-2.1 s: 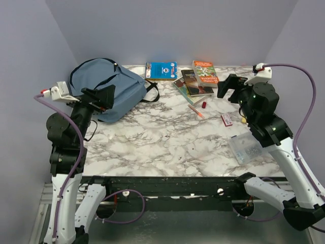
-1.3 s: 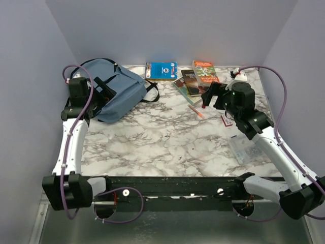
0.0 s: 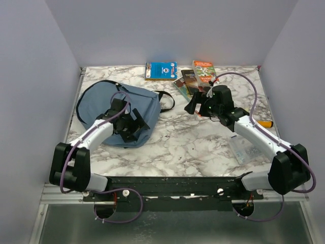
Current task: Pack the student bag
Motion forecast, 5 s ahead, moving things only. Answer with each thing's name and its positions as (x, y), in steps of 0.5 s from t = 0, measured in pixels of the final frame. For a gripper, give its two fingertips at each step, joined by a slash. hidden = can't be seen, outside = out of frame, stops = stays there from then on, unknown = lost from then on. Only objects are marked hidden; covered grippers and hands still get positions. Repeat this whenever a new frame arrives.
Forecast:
blue backpack: (119, 113) (123, 119) (125, 121) (128, 123) (132, 125) (135, 128) (136, 129) (140, 130) (143, 132) stops
robot's left gripper: (137, 138)/(149, 127) (136, 119)/(150, 113) (98, 109)/(110, 97) (116, 123)/(126, 111) (132, 126)/(136, 123) (129, 125)/(142, 121) (127, 128)/(138, 126) (133, 128)/(133, 128) (139, 128)/(139, 128) stops
robot's right gripper: (185, 108)/(199, 110) (178, 118)/(190, 122) (168, 128)/(179, 132) (154, 133)/(166, 136) (158, 136)/(169, 136) (167, 145)/(179, 144) (157, 135)/(169, 135) (163, 136)/(171, 137) (166, 127)/(177, 123) (145, 136)/(150, 126) (142, 141)/(144, 131)

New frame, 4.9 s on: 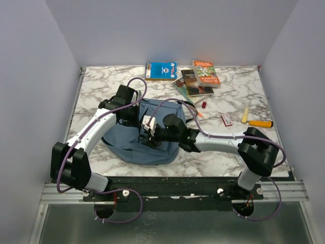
robot's left gripper: (140, 126)/(140, 126) (140, 126)/(140, 126) (140, 126)/(140, 126) (140, 125)/(140, 125) (139, 125)/(139, 125) (139, 125)/(139, 125) (139, 125)/(139, 125) (139, 125)/(139, 125) (139, 125)/(139, 125) (130, 128)/(143, 128) (125, 138)/(138, 135)
robot's right gripper: (142, 142)/(144, 133) (142, 139)/(143, 133) (142, 136)/(143, 135) (142, 133)/(142, 133) (143, 134)/(143, 134) (144, 136)/(145, 135) (146, 138)/(146, 136) (146, 137)/(146, 137) (146, 135)/(146, 135) (144, 131)/(144, 131) (145, 131)/(145, 131)

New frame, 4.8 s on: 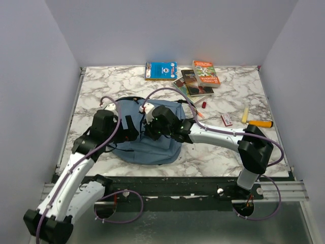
robot's left gripper: (122, 135)/(138, 133) (130, 139)/(140, 137) (135, 138)/(138, 138) (136, 138)/(136, 138) (135, 138)/(135, 138) (131, 136)/(141, 134) (132, 131)/(137, 130) (137, 134)/(138, 134) (140, 134)/(140, 134) (134, 129)/(146, 124) (140, 125)/(146, 124)
robot's right gripper: (145, 133)/(145, 133) (145, 131)/(145, 131) (144, 130)/(144, 130) (146, 115)/(146, 115) (148, 101)/(148, 101) (158, 98)/(167, 95) (146, 121)/(156, 121) (137, 118)/(149, 120) (140, 126)/(151, 127) (148, 124)/(161, 125) (152, 119)/(164, 121)

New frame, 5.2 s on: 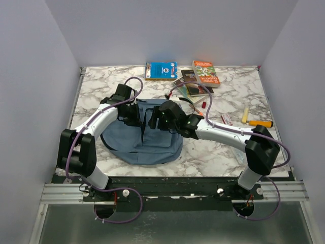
robot's left gripper: (140, 125)/(142, 125) (140, 122)/(140, 122) (141, 121)/(141, 121) (140, 121)/(140, 121) (139, 125)/(139, 125) (139, 123)/(139, 123) (137, 122)/(143, 121) (135, 120)/(135, 120) stops
robot's right gripper: (149, 123)/(161, 124) (144, 130)/(156, 128) (143, 127)/(159, 126) (152, 123)/(155, 123) (153, 119)/(153, 119) (154, 120)/(154, 120) (151, 122)/(151, 122) (152, 123)/(152, 123) (152, 120)/(152, 120) (151, 118)/(155, 118) (198, 107)/(212, 109)

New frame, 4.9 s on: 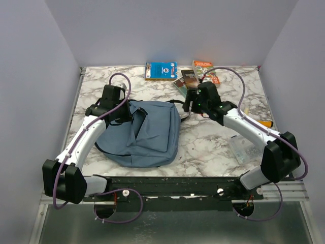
small red and white box: hidden (226, 119) (226, 120) (223, 120) (215, 119) (185, 114) (154, 110) (136, 109) hidden hidden hidden
robot's right gripper: (184, 106)/(196, 107) (219, 109)/(234, 115) (219, 115)/(231, 119) (218, 116)/(227, 119) (217, 116)/(223, 117) (172, 102)/(177, 102) (138, 103)/(141, 102) (135, 108)/(139, 106) (139, 116)/(144, 112) (153, 110)/(165, 105) (191, 106)/(205, 107)

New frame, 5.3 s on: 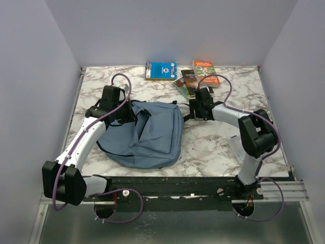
orange pen: hidden hidden (196, 110) (196, 117) (196, 119) (197, 119) (197, 119) (199, 119) (177, 112) (145, 104) (140, 109)
robot's right gripper: (193, 115)/(205, 114) (191, 109)/(198, 108) (191, 109)/(195, 108) (195, 117)/(196, 117) (192, 116)/(199, 116) (198, 110)/(201, 110) (197, 119)/(201, 119) (197, 119)/(198, 119) (197, 100)/(197, 100) (141, 105)/(141, 105) (140, 110)/(140, 110)

